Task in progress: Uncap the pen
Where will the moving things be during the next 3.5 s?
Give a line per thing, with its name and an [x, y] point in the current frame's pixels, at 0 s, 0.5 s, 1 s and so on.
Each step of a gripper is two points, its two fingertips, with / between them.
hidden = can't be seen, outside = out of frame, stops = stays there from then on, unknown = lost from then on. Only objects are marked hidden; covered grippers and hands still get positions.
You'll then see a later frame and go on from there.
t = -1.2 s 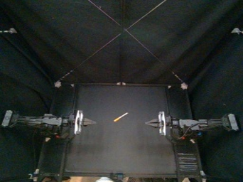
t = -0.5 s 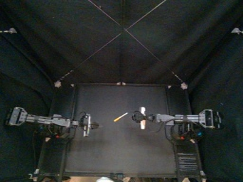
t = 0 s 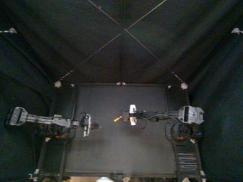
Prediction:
white pen with orange cap: [121, 117] [121, 117] [121, 117] [121, 117] [120, 117] [116, 122] [111, 122] [110, 122]
robot's left gripper: [100, 127]/[100, 127] [100, 127]/[100, 127] [100, 127]/[100, 127] [100, 127]/[100, 127] [100, 124]/[100, 125] [100, 121]/[99, 128] [102, 121]/[101, 129] [105, 120]/[104, 128]
robot's right gripper: [128, 121]/[128, 115] [127, 121]/[127, 114] [127, 119]/[128, 112] [129, 120]/[129, 114] [129, 121]/[129, 119] [124, 125]/[124, 123] [119, 126]/[119, 124] [119, 126]/[118, 124]

